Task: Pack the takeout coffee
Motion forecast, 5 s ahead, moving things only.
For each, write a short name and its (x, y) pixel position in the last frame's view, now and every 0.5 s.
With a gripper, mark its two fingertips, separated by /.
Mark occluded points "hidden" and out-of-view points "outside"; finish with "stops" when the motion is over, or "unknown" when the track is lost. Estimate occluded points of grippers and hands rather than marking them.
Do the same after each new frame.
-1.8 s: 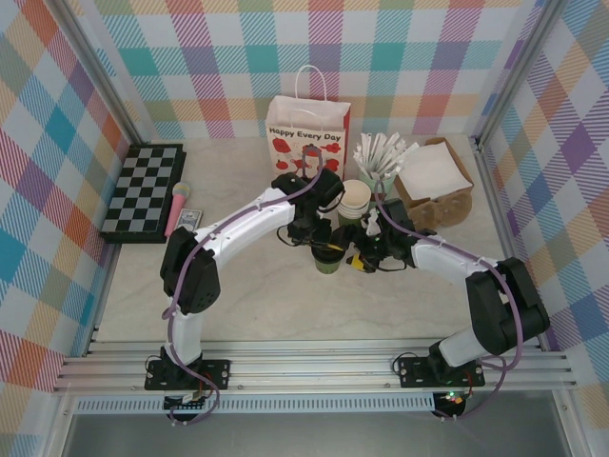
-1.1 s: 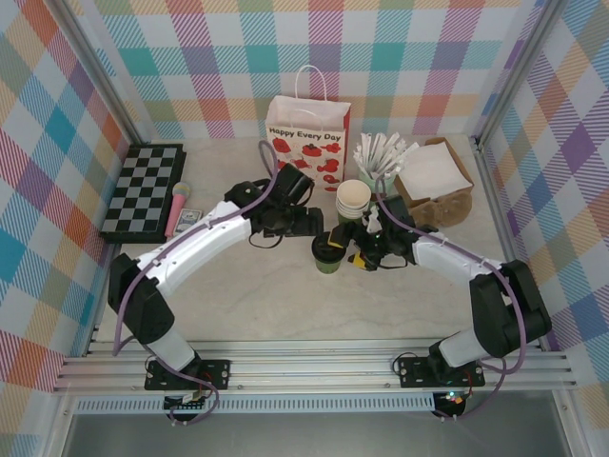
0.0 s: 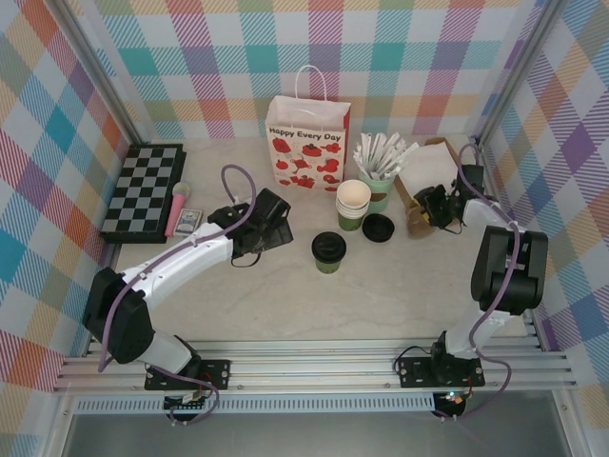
green coffee cup with black lid: (328, 252) (328, 252) (328, 252) (328, 252) (328, 252) (328, 252) (328, 253) (327, 253) (327, 253) (327, 253) (372, 246)
brown pulp cup carrier: (438, 213) (439, 218) (446, 249) (444, 263) stops
robot's left gripper: (245, 243)/(280, 232) (247, 242)/(281, 231) (263, 240)/(297, 232) (259, 247)/(291, 237) (264, 261)/(294, 247) (267, 263)/(296, 248) stops
robot's right gripper: (416, 200)/(422, 212) (430, 218)/(431, 220) (449, 269)/(454, 272) (408, 240)/(438, 253) (331, 245)/(361, 247) (320, 246)/(349, 246) (314, 245)/(343, 244) (311, 244)/(340, 244) (310, 247)/(340, 247) (314, 249)/(339, 249) (351, 252)/(376, 257)

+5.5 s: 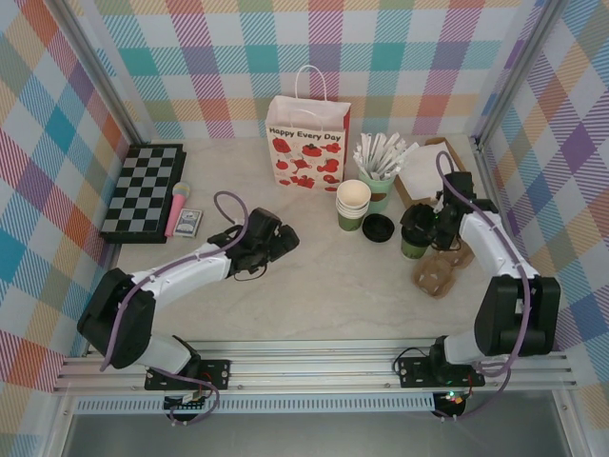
green coffee cup with black lid: (416, 238) (413, 216) (408, 207) stops
red and white paper bag: (307, 142) (307, 142) (307, 142) (307, 142) (307, 142) (307, 142) (307, 142) (307, 147) (300, 167) (290, 191) (290, 200)
robot's left gripper: (263, 257)/(290, 240) (253, 253)/(280, 234) (249, 251)/(275, 232) (247, 254)/(274, 235) (250, 239)/(278, 219) (255, 183)/(287, 177) (281, 110)/(306, 119) (299, 118)/(299, 118) (278, 138)/(279, 138) (269, 172)/(271, 173) (276, 186)/(310, 195)
robot's right gripper: (405, 224)/(427, 238) (407, 201)/(427, 215) (401, 192)/(420, 207) (396, 190)/(418, 207) (398, 184)/(422, 203) (417, 177)/(447, 194) (424, 185)/(456, 198) (422, 189)/(454, 202) (414, 192)/(442, 204) (384, 190)/(405, 201) (372, 190)/(394, 201)

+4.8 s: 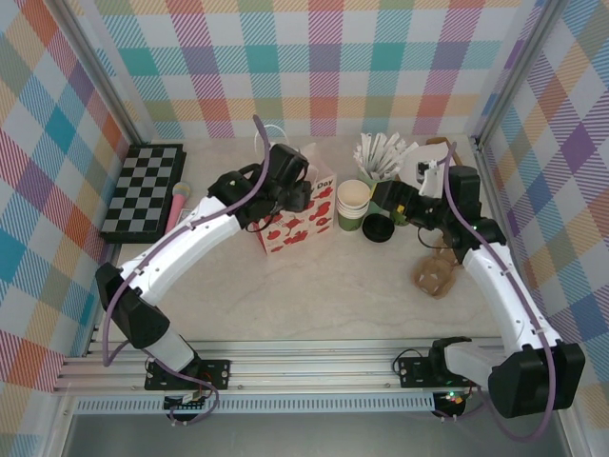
brown pulp cup carrier: (443, 264) (443, 264) (443, 264) (443, 264) (443, 264) (443, 264) (443, 264) (443, 264) (438, 266) (422, 273) (417, 274)
red and white paper bag: (290, 200) (290, 200) (290, 200) (290, 200) (289, 202) (287, 207) (284, 211) (281, 213) (274, 208) (260, 202) (258, 200)
robot's left gripper: (278, 188)/(301, 191) (247, 180)/(284, 191) (222, 159)/(257, 164) (243, 158)/(263, 166) (255, 162)/(261, 164) (254, 177)/(257, 178) (254, 195)/(258, 197) (258, 196)/(262, 200) (247, 187)/(256, 191) (212, 178)/(245, 182) (191, 202)/(227, 189)
robot's right gripper: (372, 192)/(392, 203) (377, 190)/(401, 201) (397, 188)/(425, 201) (401, 189)/(429, 203) (401, 187)/(429, 201) (395, 204)/(424, 218) (421, 226)/(450, 246) (408, 256)/(435, 278) (394, 257)/(419, 278) (361, 259)/(385, 279) (371, 238)/(402, 250)

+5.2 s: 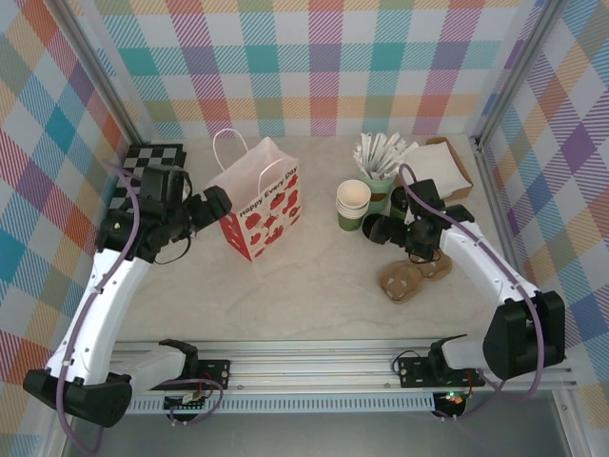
brown pulp cup carrier: (415, 274) (415, 274) (415, 274) (415, 274) (407, 280) (402, 285) (402, 285) (402, 285) (399, 286) (394, 287) (390, 287)
red and white paper bag: (258, 199) (258, 199) (267, 215) (284, 234) (286, 238) (283, 236) (278, 233) (266, 214) (272, 208) (283, 205) (287, 222)
robot's left gripper: (192, 220)/(224, 202) (219, 217)/(230, 210) (228, 220)/(229, 220) (235, 231)/(248, 225) (217, 223)/(252, 214) (246, 179)/(276, 199) (270, 171)/(272, 172) (236, 171)/(237, 171) (236, 178)/(238, 177) (259, 176)/(260, 176) (273, 185)/(273, 185)
robot's right gripper: (377, 238)/(409, 249) (386, 244)/(419, 254) (394, 243)/(429, 250) (386, 253)/(418, 258) (375, 268)/(406, 277) (375, 261)/(407, 264) (377, 261)/(407, 253) (387, 293)/(407, 275) (393, 291)/(406, 277) (383, 290)/(391, 281) (378, 287)/(388, 278)

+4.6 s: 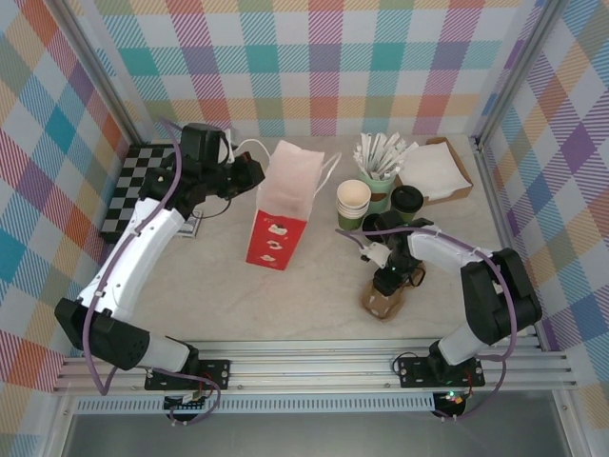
brown pulp cup carrier: (393, 288) (389, 287) (387, 287) (385, 288) (377, 294) (368, 301) (368, 301) (368, 299) (369, 290) (369, 279) (373, 264)
red and white paper bag: (285, 205) (283, 223) (271, 226) stops
robot's left gripper: (262, 174)/(263, 174) (272, 191)/(272, 191) (239, 198)/(257, 194) (206, 208)/(239, 201) (200, 212)/(235, 203) (198, 210)/(232, 199) (190, 218)/(225, 206) (190, 222)/(225, 208) (184, 227)/(218, 211) (179, 245)/(212, 224) (213, 261)/(241, 239)
robot's right gripper: (383, 290)/(392, 280) (377, 287)/(388, 279) (364, 278)/(382, 268) (361, 274)/(391, 269) (350, 292)/(378, 291) (354, 302)/(376, 298) (356, 303)/(374, 297) (356, 299)/(373, 294) (361, 295)/(369, 293) (364, 282)/(367, 281) (357, 246)/(360, 246)

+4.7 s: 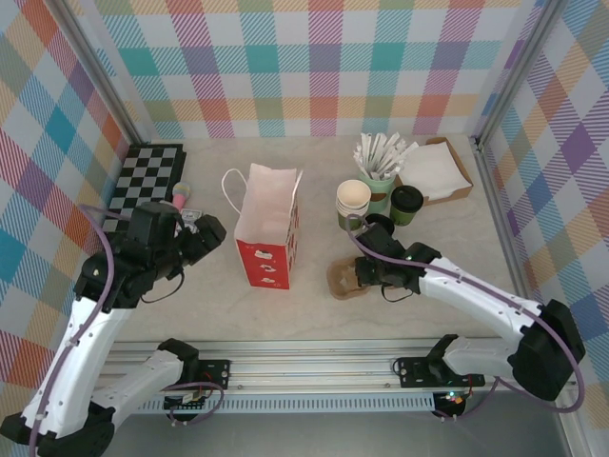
brown pulp cup carrier: (369, 274) (375, 257) (381, 240) (396, 218) (377, 196) (374, 194) (364, 182) (349, 174) (337, 181) (330, 196) (322, 211)
red and white paper bag: (267, 226) (270, 225) (272, 225) (289, 235) (304, 239) (311, 244) (312, 246) stops
robot's left gripper: (188, 253)/(219, 230) (228, 259)/(256, 237) (244, 248)/(252, 242) (244, 238)/(245, 238) (259, 238)/(261, 237) (268, 241)/(272, 239) (253, 239)/(285, 229) (263, 182)/(293, 182) (287, 179)/(287, 179) stops
robot's right gripper: (363, 270)/(366, 270) (358, 240)/(360, 240) (372, 227)/(375, 227) (393, 207)/(396, 207) (370, 188)/(373, 188) (365, 187)/(367, 187) (360, 184)/(362, 184) (333, 171)/(335, 172) (311, 181)/(312, 182) (311, 199)/(313, 200) (315, 213)/(318, 214)

